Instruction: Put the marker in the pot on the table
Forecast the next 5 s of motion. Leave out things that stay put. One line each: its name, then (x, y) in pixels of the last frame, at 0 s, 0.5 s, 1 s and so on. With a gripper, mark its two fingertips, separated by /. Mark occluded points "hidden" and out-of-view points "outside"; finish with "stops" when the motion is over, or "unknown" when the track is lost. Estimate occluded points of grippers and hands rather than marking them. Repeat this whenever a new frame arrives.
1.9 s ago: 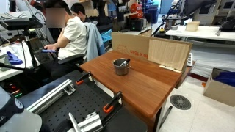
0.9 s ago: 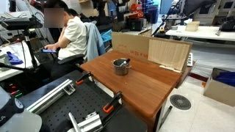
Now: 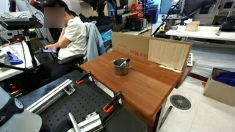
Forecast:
black and white marker: (124, 64) (124, 64) (124, 64) (124, 64) (124, 64) (124, 64) (124, 64) (124, 64) (124, 64) (124, 64) (125, 58)
gripper: (119, 24)/(104, 24) (102, 40)/(95, 31) (105, 40)/(104, 29) (114, 43)/(118, 33) (117, 52)/(123, 44) (120, 56)/(125, 49) (122, 61)/(126, 55) (123, 64)/(127, 58) (126, 62)/(127, 60) (126, 62)/(127, 61) (129, 56)/(129, 54)

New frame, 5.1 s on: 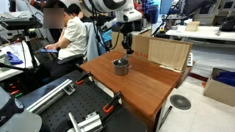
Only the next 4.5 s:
black and white marker: (126, 57) (133, 45) (134, 49) (140, 57) (145, 62) (147, 68) (146, 71) stops
gripper: (129, 54)/(130, 53) (136, 42)/(137, 40) (138, 47)/(139, 45) (145, 56)/(145, 54) (150, 62)/(150, 60) (152, 69)/(152, 67) (151, 73)/(152, 71) (154, 74)/(155, 67) (160, 65)/(161, 55) (156, 53)/(157, 43)

